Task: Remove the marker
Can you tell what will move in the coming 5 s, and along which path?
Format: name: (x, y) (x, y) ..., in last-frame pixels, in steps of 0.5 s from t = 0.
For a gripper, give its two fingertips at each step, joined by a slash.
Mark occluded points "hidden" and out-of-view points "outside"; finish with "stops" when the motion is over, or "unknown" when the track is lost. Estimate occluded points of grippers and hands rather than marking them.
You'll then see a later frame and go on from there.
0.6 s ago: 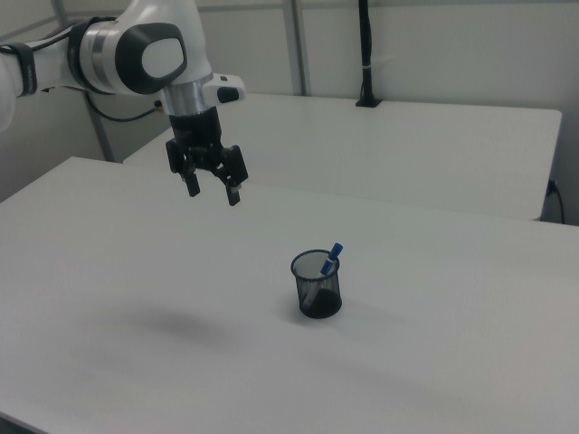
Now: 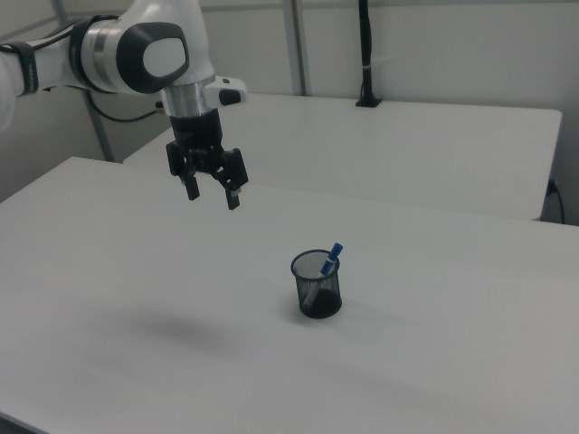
blue and white marker: (322, 276) (322, 276) (322, 276) (322, 276) (322, 276) (322, 276) (322, 276) (323, 265) (325, 251) (306, 248) (263, 256)
gripper: (234, 207)/(198, 199) (245, 203)/(208, 194) (301, 202)/(265, 193) (343, 224)/(310, 214) (351, 242)/(323, 233) (354, 249)/(331, 239) (351, 253)/(334, 245) (345, 250)/(335, 245) (343, 222)/(338, 220) (340, 177)/(334, 175) (284, 163)/(279, 161)

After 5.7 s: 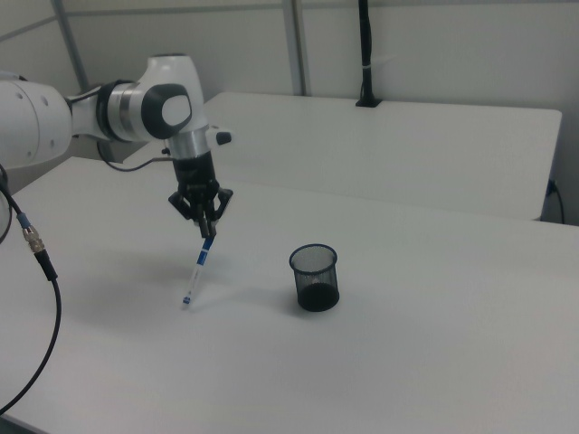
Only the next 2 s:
blue and white marker: (198, 269) (185, 282) (170, 291) (150, 288) (136, 286)
gripper: (214, 236)/(208, 236) (203, 254)/(197, 255) (218, 240)/(186, 239) (229, 181)/(195, 173) (223, 178)/(190, 168)

